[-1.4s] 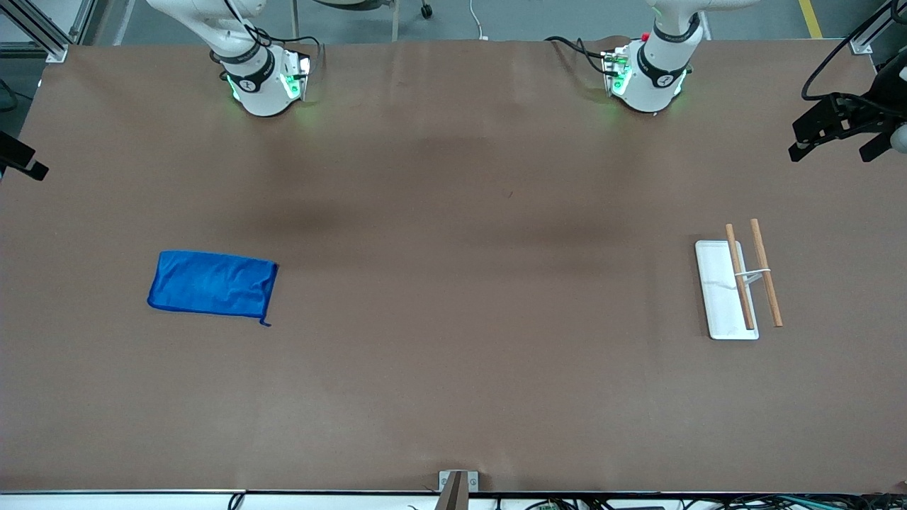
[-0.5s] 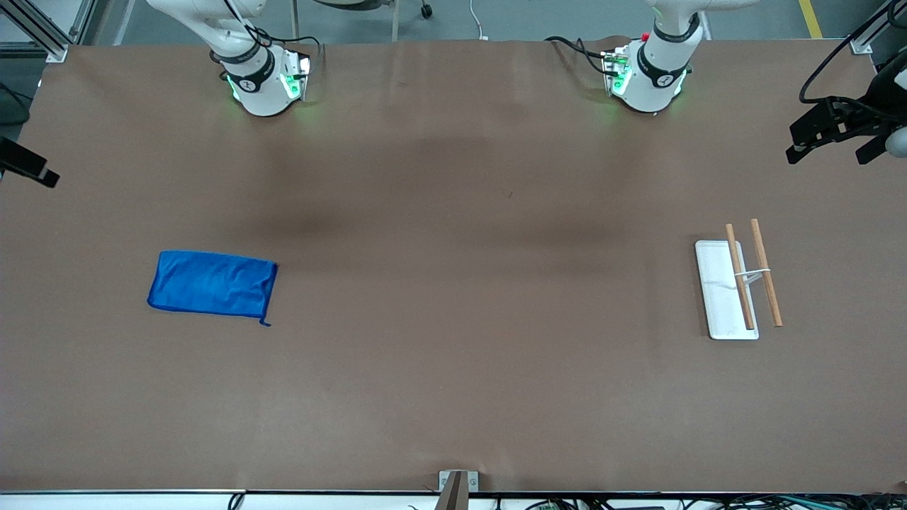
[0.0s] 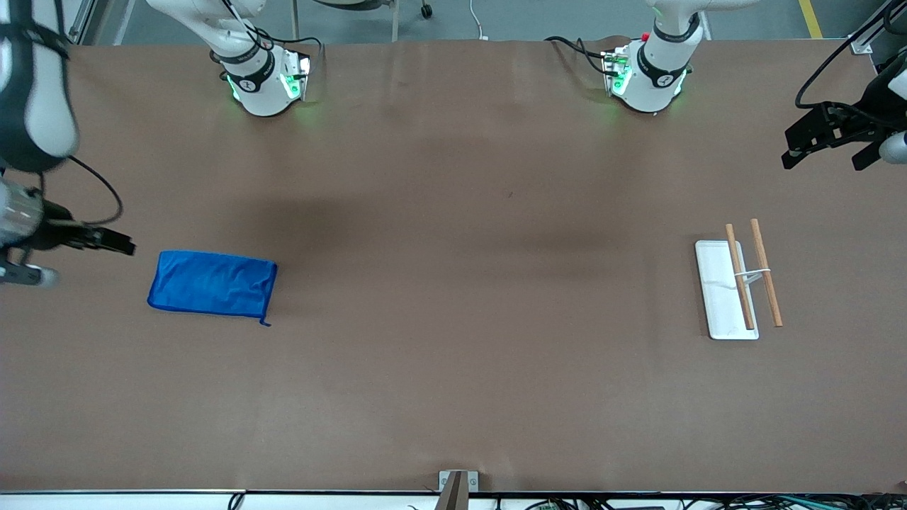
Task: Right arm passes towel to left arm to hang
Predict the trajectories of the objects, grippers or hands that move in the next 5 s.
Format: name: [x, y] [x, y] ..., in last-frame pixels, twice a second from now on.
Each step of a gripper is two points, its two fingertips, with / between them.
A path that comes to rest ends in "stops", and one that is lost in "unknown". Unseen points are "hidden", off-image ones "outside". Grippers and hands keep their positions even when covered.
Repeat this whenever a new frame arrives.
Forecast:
blue towel: [213, 283] [214, 284] [215, 284] [217, 285] [215, 284] [213, 277] [240, 251] [334, 217] [427, 182] [484, 161] [487, 158]
robot's left gripper: [788, 164]/[852, 165] [798, 170]/[862, 171] [795, 169]/[860, 171] [790, 169]/[856, 174] [787, 170]/[852, 176] [755, 167]/[811, 177] [671, 154]/[710, 173] [598, 134]/[614, 159] [545, 151]/[547, 173] [496, 158]/[497, 180] [499, 167]/[497, 187]
robot's right gripper: [83, 243]/[129, 249] [145, 275]/[185, 277] [172, 286]/[209, 286] [184, 282]/[216, 282] [198, 281]/[204, 282] [175, 267]/[180, 267] [225, 243]/[230, 242] [341, 215]/[345, 214] [445, 177]/[448, 175] [490, 144]/[492, 142] [496, 140]/[499, 139]

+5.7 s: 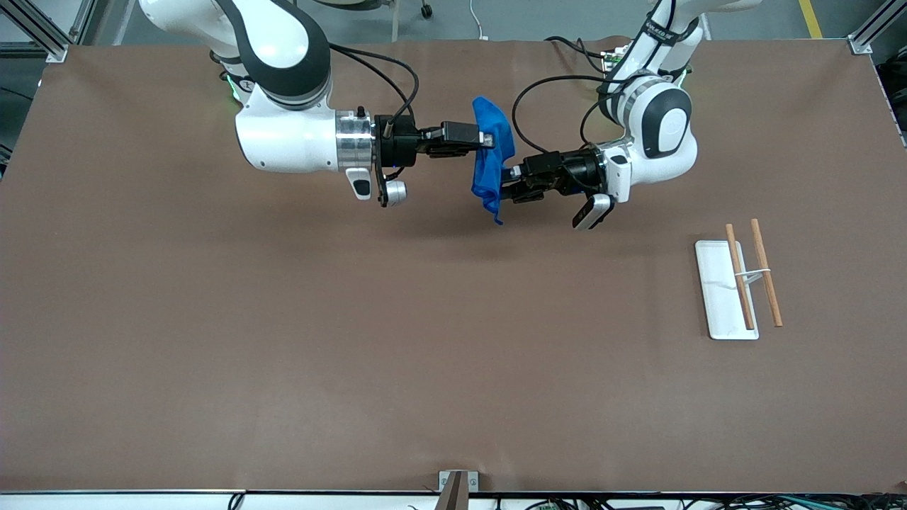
blue towel: [492, 154] [488, 158] [489, 163] [495, 222] [540, 228] [652, 251] [729, 262] [764, 263] [752, 266] [738, 266] [738, 266]
robot's left gripper: [497, 178]/[491, 195] [492, 187]/[491, 189] [495, 189]/[494, 190] [503, 192]/[503, 192] [552, 206]/[552, 207] [673, 233]/[673, 234] [777, 243]/[777, 243] [847, 249]/[848, 249] [856, 253]/[860, 253] [869, 259]/[897, 256] [829, 248]/[880, 245]
robot's right gripper: [497, 141]/[499, 139] [497, 141]/[499, 139] [497, 140]/[499, 139] [452, 174]/[472, 168] [346, 227]/[384, 228] [178, 251]/[221, 263] [80, 198]/[131, 211] [4, 168]/[60, 180] outside/[53, 180] outside/[43, 181] outside/[42, 181]

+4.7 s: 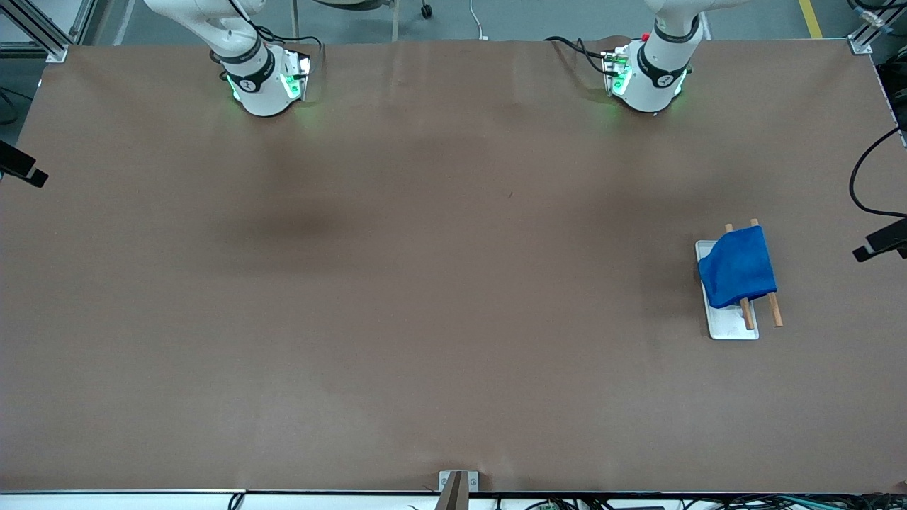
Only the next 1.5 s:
robot's left gripper: [858, 257]/[899, 254] [814, 232]/[868, 232] [816, 180]/[883, 184] [812, 170]/[877, 170]

